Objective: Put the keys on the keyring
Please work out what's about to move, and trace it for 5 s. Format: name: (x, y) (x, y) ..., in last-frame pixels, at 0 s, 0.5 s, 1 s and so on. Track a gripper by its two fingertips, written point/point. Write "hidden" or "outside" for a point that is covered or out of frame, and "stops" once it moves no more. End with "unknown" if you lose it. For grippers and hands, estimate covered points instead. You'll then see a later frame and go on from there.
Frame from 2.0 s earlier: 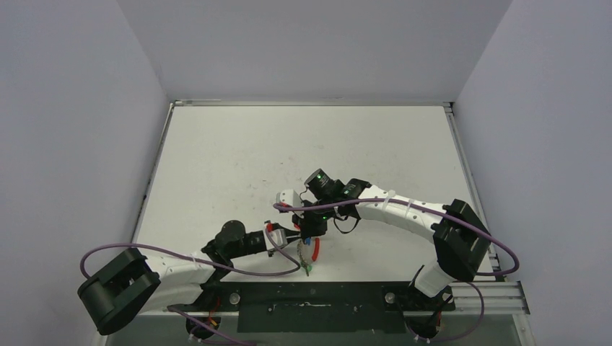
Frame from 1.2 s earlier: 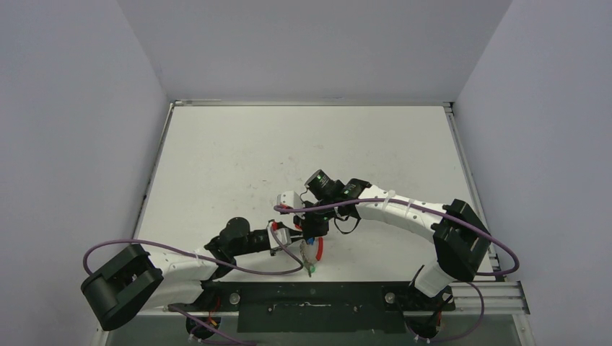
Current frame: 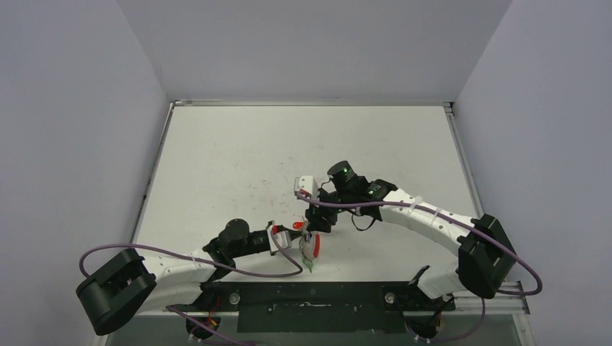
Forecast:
robot's left gripper: (302, 232)/(303, 234) (302, 229)/(302, 231) (302, 228)/(302, 231) (302, 228)/(302, 230) (299, 222)/(301, 231) (293, 221)/(297, 231) (294, 229)/(297, 237) (295, 231)/(297, 238) stops
robot's right gripper: (307, 229)/(307, 215) (308, 237)/(306, 224) (303, 231)/(302, 223) (303, 229)/(302, 226) (305, 227)/(305, 225) (306, 231)/(306, 230) (297, 235)/(297, 233) (297, 236)/(297, 235) (296, 237)/(296, 235) (296, 238)/(296, 236) (303, 234)/(302, 218)

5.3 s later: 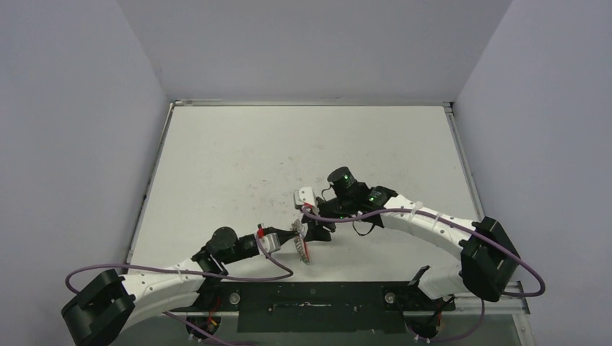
robot's right gripper: (304, 239)/(301, 222) (298, 233)/(297, 226) (299, 231)/(298, 227) (299, 230)/(298, 227) (298, 228)/(297, 217) (294, 227)/(292, 217) (294, 228)/(292, 218) (295, 228)/(294, 221) (297, 228)/(296, 224) (298, 230)/(296, 224) (303, 234)/(301, 228)

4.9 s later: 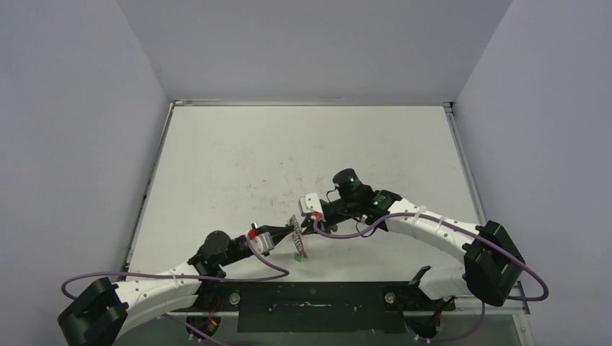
large metal keyring with red sleeve: (297, 237) (299, 236) (299, 236) (300, 236) (300, 236) (299, 238) (292, 242) (287, 244) (291, 245) (296, 246) (299, 247)
key with green tag: (298, 257) (302, 255) (305, 254) (305, 254) (305, 254) (302, 255) (290, 261) (280, 259) stops
robot's left gripper: (294, 226)/(295, 228) (294, 225)/(295, 227) (294, 225)/(295, 227) (294, 225)/(295, 227) (294, 224)/(294, 226) (288, 216)/(294, 227) (283, 219)/(288, 228) (281, 229)/(286, 238) (286, 227)/(289, 234) (290, 231)/(292, 237) (290, 232)/(291, 235)

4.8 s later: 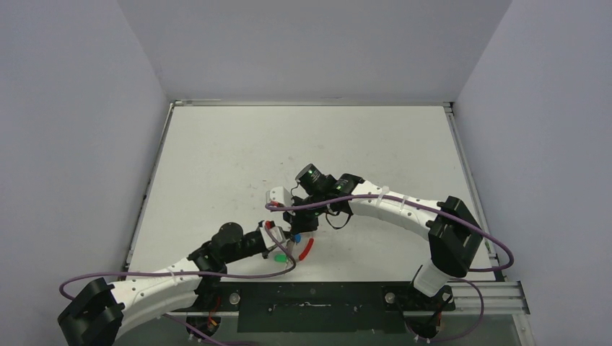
key with green tag: (281, 259) (283, 260) (283, 261) (283, 261) (283, 261) (283, 261) (288, 254) (298, 262) stops

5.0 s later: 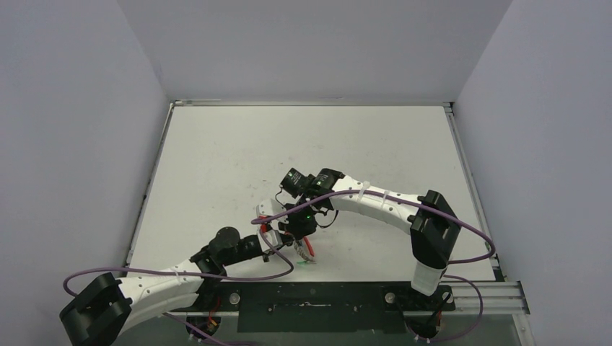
key with red tag: (287, 236) (286, 230) (282, 229) (284, 232) (284, 234) (283, 235) (285, 231) (285, 231) (287, 230) (289, 229) (293, 222)
key with green tag: (302, 262) (287, 265) (299, 263) (306, 259) (311, 258) (308, 262) (297, 263) (304, 264) (306, 264) (309, 265) (312, 271)

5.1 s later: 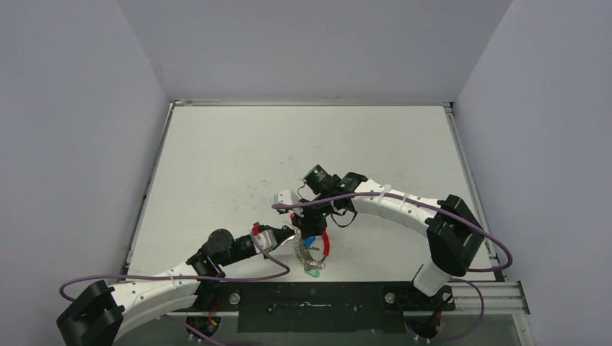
robot's left gripper: (294, 230)/(295, 232) (292, 235)/(293, 239) (291, 237)/(294, 244) (290, 238)/(295, 246) (295, 238)/(298, 244) (298, 235)/(301, 241) (293, 230)/(296, 234) (284, 229)/(288, 233) (287, 238)/(291, 240) stops

